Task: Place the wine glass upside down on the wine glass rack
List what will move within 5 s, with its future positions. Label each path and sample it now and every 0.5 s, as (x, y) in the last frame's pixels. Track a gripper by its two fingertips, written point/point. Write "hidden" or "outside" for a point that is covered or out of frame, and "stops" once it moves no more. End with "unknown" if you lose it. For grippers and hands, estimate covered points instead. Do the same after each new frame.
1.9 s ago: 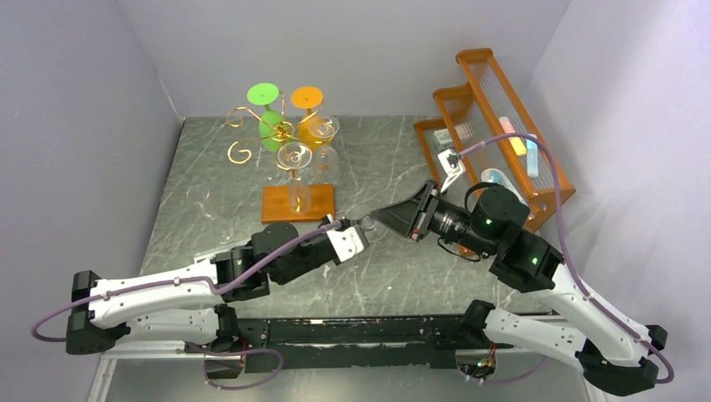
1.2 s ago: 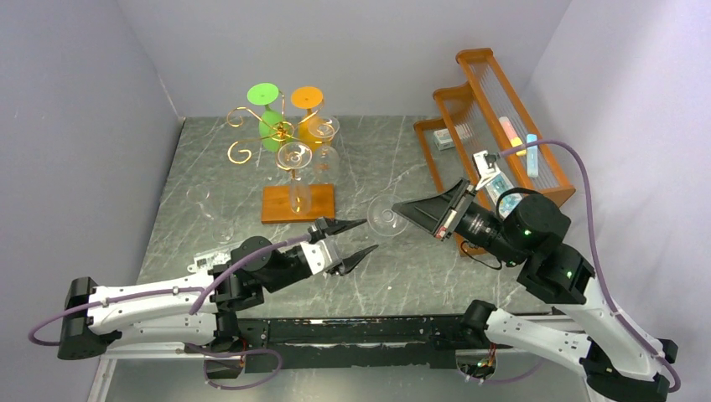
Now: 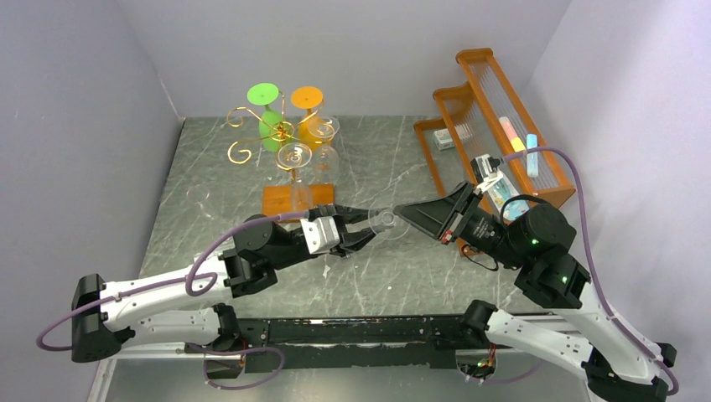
clear wine glass: (383, 228) (381, 224) (342, 185) (299, 144) (258, 117) (223, 125) (213, 137) (232, 145) (240, 145) (243, 147) (248, 148)
robot's left gripper: (386, 211)/(390, 222) (388, 214)/(388, 216) (337, 184)/(338, 185) (312, 140)/(314, 141) (270, 104)/(271, 105) (221, 102)/(223, 102) (216, 130)/(218, 130) (232, 136)/(233, 136) (238, 131)/(239, 132) (239, 136)/(240, 137) (248, 141)/(249, 142)
robot's right gripper: (396, 209)/(396, 209) (398, 204)/(399, 205) (413, 183)/(420, 188) (416, 180)/(425, 186) (418, 182)/(428, 188) (413, 183)/(425, 189) (404, 184)/(418, 189) stops

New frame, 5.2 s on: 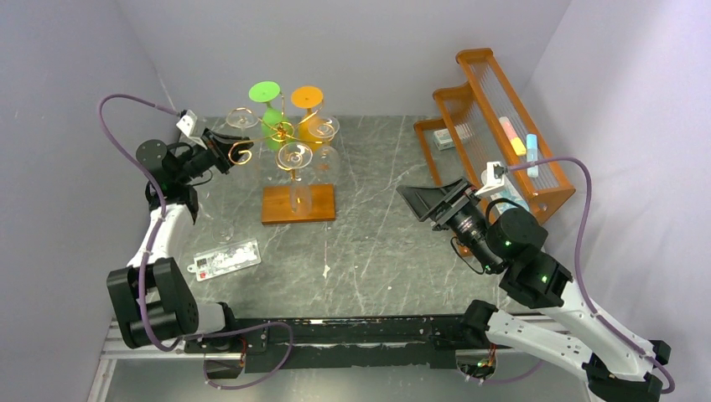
clear champagne flute: (210, 213) (210, 213) (210, 213) (210, 213) (210, 213) (210, 213) (210, 213) (210, 213) (208, 219) (206, 239) (213, 269)
robot's left gripper: (252, 141)/(253, 142) (255, 135)/(256, 135) (253, 129)/(254, 130) (253, 133)/(254, 133) (242, 127)/(243, 128) (236, 139)/(242, 140) (222, 147)/(237, 146) (204, 154)/(220, 150) (200, 183)/(219, 176) (200, 195)/(219, 188) (191, 205)/(210, 196)
robot's right gripper: (401, 186)/(413, 190) (403, 187)/(414, 191) (404, 190)/(415, 194) (402, 192)/(412, 197) (402, 192)/(412, 197) (401, 193)/(411, 198) (414, 193)/(422, 197) (423, 194)/(431, 197) (422, 194)/(430, 198) (414, 195)/(423, 199) (411, 196)/(421, 200)

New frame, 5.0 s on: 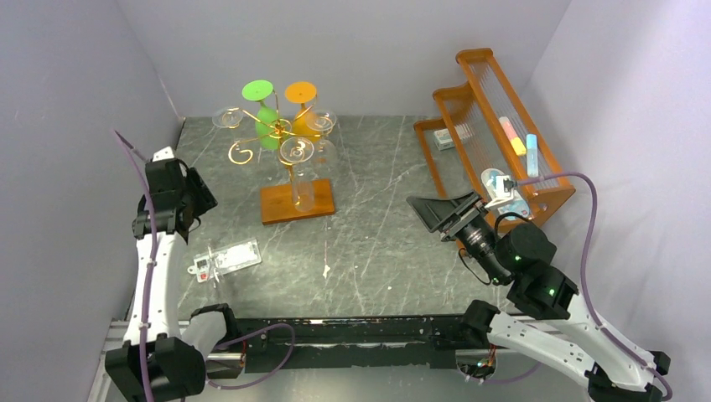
clear champagne flute: (213, 272) (215, 274) (211, 276) (204, 276) (198, 277) (193, 278) (189, 279) (195, 280) (208, 282) (211, 279) (225, 271)
robot's left gripper: (189, 209)/(209, 198) (184, 249)/(204, 229) (198, 254)/(220, 231) (200, 260)/(222, 238) (214, 253)/(222, 245) (178, 257)/(196, 232) (177, 256)/(194, 231) (174, 266)/(188, 240) (181, 254)/(188, 240) (187, 260)/(202, 237) (202, 258)/(208, 251)
robot's right gripper: (410, 197)/(420, 201) (399, 205)/(410, 210) (393, 206)/(405, 211) (391, 213)/(404, 217) (393, 211)/(408, 215) (389, 206)/(405, 210) (380, 209)/(398, 214) (377, 208)/(395, 213) (377, 207)/(396, 212) (378, 207)/(397, 211) (378, 213)/(395, 217)

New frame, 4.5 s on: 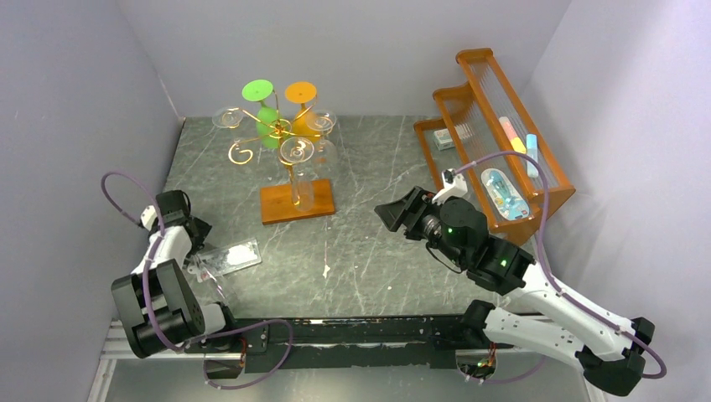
clear champagne flute: (211, 279) (225, 270) (235, 262) (242, 252) (250, 242) (250, 234) (250, 226) (251, 213) (257, 186) (246, 199) (238, 212)
robot's left gripper: (187, 260)/(202, 237) (203, 258)/(208, 251) (215, 244)/(215, 243) (226, 218)/(227, 217) (230, 210)/(230, 209) (228, 209)/(228, 208) (223, 207)/(224, 206) (182, 199)/(198, 184) (222, 168)/(240, 183) (230, 178)/(241, 204) (230, 190)/(232, 202)
robot's right gripper: (378, 207)/(397, 211) (378, 213)/(395, 217) (371, 221)/(388, 223) (341, 241)/(358, 236) (289, 258)/(302, 252) (265, 259)/(274, 258) (264, 254)/(264, 254) (279, 232)/(279, 232) (297, 223)/(297, 223) (293, 231)/(293, 231) (289, 247)/(289, 247)

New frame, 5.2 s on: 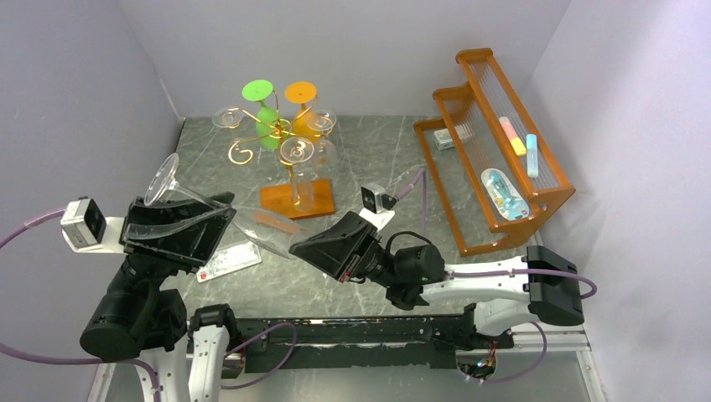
clear champagne flute: (237, 215) (237, 215) (221, 197) (225, 192) (238, 190) (255, 190) (265, 189) (267, 188) (258, 187) stops
robot's left gripper: (230, 193)/(230, 205) (227, 196)/(227, 198) (215, 182)/(217, 184) (224, 177)/(226, 177) (245, 184)/(247, 185) (258, 182)/(259, 183) (269, 176)/(270, 176) (270, 172)/(272, 172) (254, 169)/(256, 169) (248, 174)/(250, 174) (251, 177)/(253, 178)
robot's right gripper: (292, 246)/(292, 246) (293, 243)/(293, 243) (296, 230)/(293, 225) (325, 215)/(332, 217) (348, 219)/(356, 221) (377, 210)/(384, 213) (378, 210)/(387, 211) (385, 207)/(394, 208) (384, 207)/(393, 209) (382, 208)/(391, 210) (378, 210)/(387, 211)

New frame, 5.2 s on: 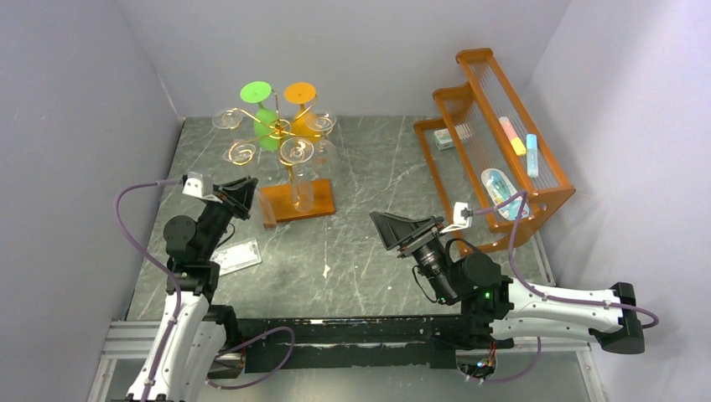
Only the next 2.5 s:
robot's left gripper: (253, 178)/(255, 178) (246, 179)/(271, 181) (244, 205)/(269, 202) (200, 214)/(236, 209) (162, 211)/(205, 205) (156, 215)/(201, 208)
robot's right gripper: (374, 212)/(384, 212) (373, 212)/(383, 213) (372, 217)/(384, 219) (381, 218)/(413, 216) (407, 215)/(444, 210) (427, 211)/(461, 205)

